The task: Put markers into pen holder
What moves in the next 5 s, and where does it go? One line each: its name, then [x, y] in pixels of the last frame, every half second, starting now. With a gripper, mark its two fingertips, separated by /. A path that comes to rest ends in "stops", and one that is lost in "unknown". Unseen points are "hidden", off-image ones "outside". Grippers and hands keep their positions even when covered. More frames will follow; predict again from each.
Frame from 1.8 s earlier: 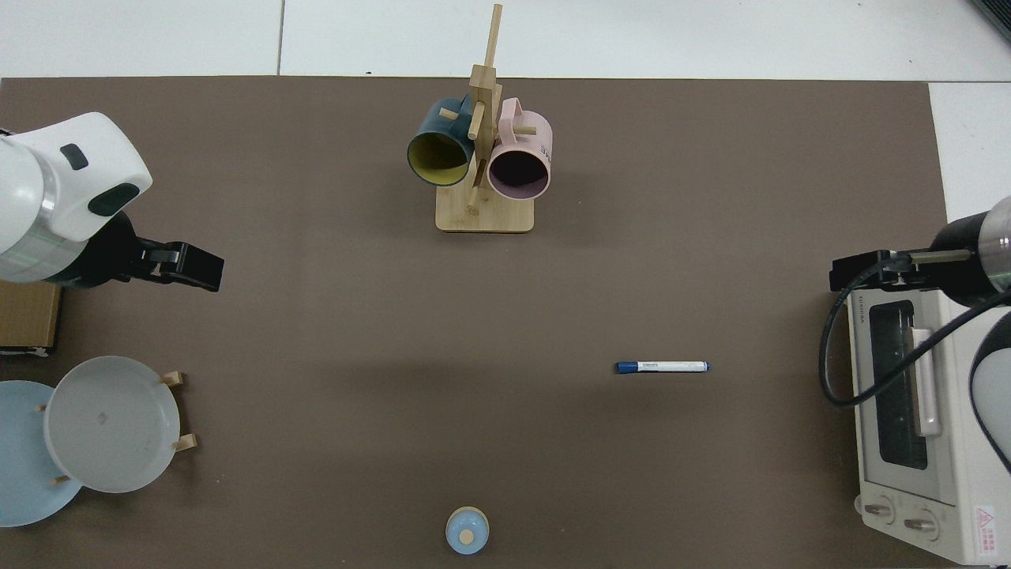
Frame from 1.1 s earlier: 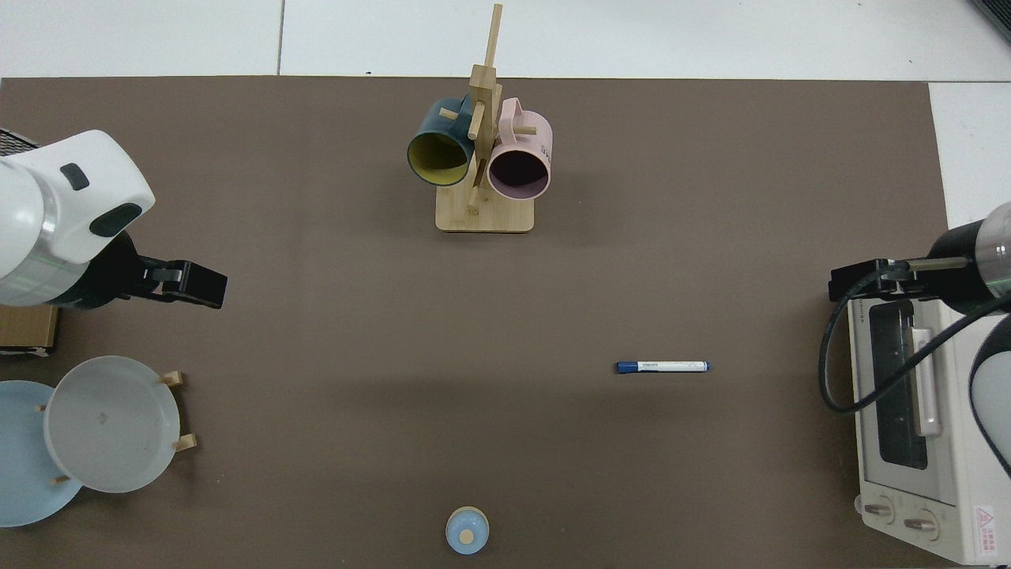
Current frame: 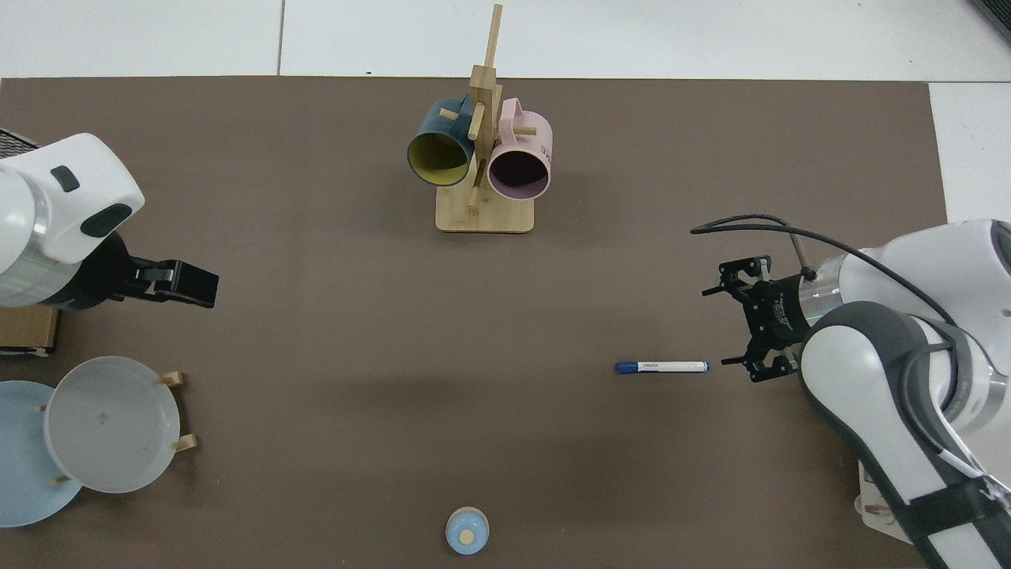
white marker with blue cap: [662, 367] [662, 367] [662, 367] [662, 367] [662, 367] [662, 370] [658, 373] [641, 363] [613, 332] [548, 314] [463, 314]
robot's left gripper: [209, 297]/[124, 292] [197, 289]/[112, 284] [199, 290]/[114, 285] [201, 293]/[117, 289] [201, 295]/[118, 290] [201, 296]/[117, 291] [200, 297]/[118, 288] [201, 298]/[120, 285] [215, 307]/[143, 273] [240, 321]/[196, 257] [299, 326]/[289, 246]
robot's right gripper: [724, 359]/[705, 297] [706, 377]/[696, 317] [709, 393]/[697, 336] [700, 398]/[689, 342] [695, 401]/[682, 346] [690, 399]/[675, 349] [671, 379]/[667, 371] [650, 366]/[646, 357] [621, 337]/[617, 327] [564, 320]/[562, 308] [464, 323]/[463, 310]

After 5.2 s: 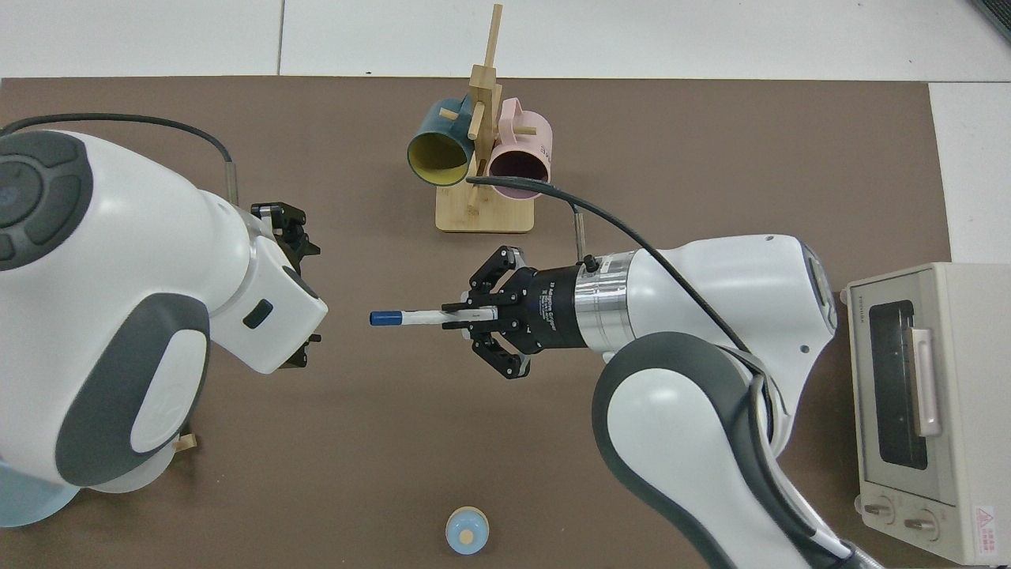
white marker with blue cap: [431, 318] [413, 319] [412, 320] [411, 321] [372, 319] [265, 312] [141, 310] hidden hidden hidden hidden
robot's left gripper: [316, 335]/[317, 256] [353, 350]/[364, 271] [373, 342]/[382, 296] [381, 324]/[384, 310] [366, 323]/[368, 309] [259, 323]/[260, 309] [71, 318]/[73, 304] outside outside stops
robot's right gripper: [446, 325]/[445, 312] [424, 330]/[424, 317] [426, 329]/[426, 316] [425, 330]/[425, 318] [442, 342]/[440, 301] [575, 350]/[543, 284] [794, 310]/[727, 275] [877, 288]/[796, 291] [888, 293]/[806, 300] [894, 297]/[812, 302] [897, 297]/[815, 302]

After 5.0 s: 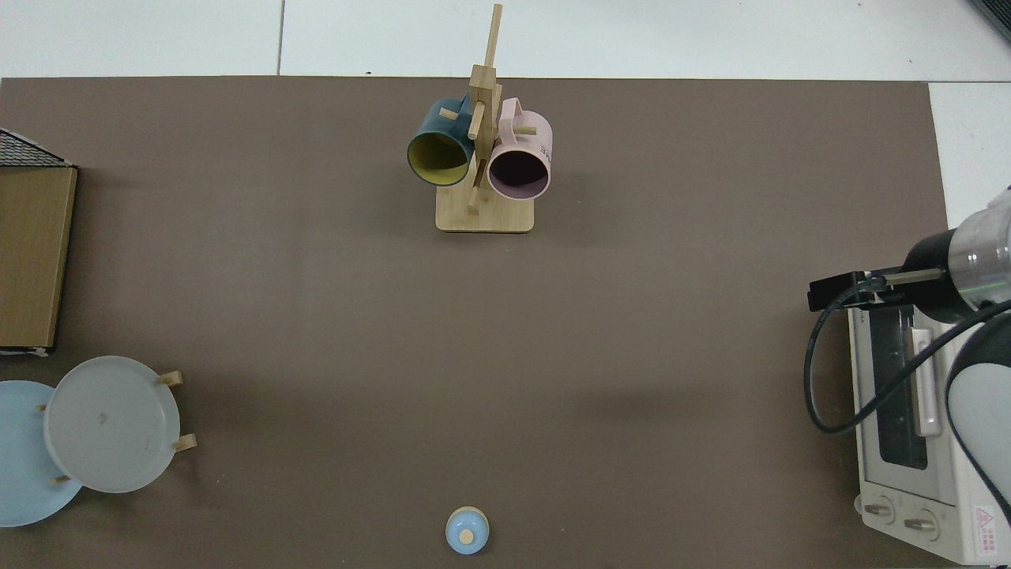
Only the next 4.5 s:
robot's left gripper: outside outside outside outside [85, 330]/[35, 280] [170, 326]/[95, 298] [204, 311]/[124, 311] [183, 277]/[102, 282] [164, 291]/[77, 296] [196, 305]/[111, 307]

